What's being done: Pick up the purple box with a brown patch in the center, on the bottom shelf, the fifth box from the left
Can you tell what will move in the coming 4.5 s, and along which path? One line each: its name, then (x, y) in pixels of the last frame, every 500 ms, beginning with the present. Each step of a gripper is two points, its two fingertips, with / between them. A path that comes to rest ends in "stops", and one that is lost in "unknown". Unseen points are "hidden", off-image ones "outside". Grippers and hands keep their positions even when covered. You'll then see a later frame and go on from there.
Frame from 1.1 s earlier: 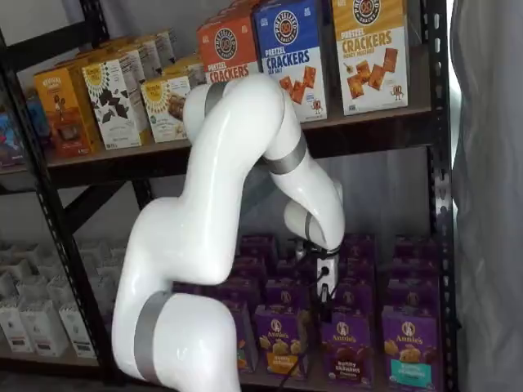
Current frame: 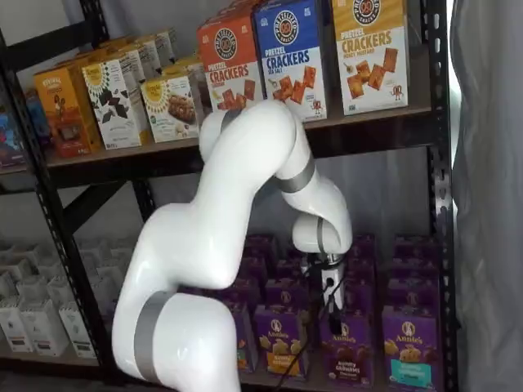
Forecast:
purple Annie's box with brown patch: (346, 347) (346, 347) (346, 347) (346, 347) (346, 346) (346, 345) (345, 345) (343, 347) (337, 353) (329, 359)
gripper: (336, 329)/(339, 304) (339, 339)/(341, 313) (339, 340)/(341, 317) (339, 338)/(341, 320) (339, 337)/(340, 322) (338, 336)/(339, 324) (338, 334)/(338, 325) (335, 334)/(336, 324) (330, 339)/(331, 330) (321, 343)/(322, 334)

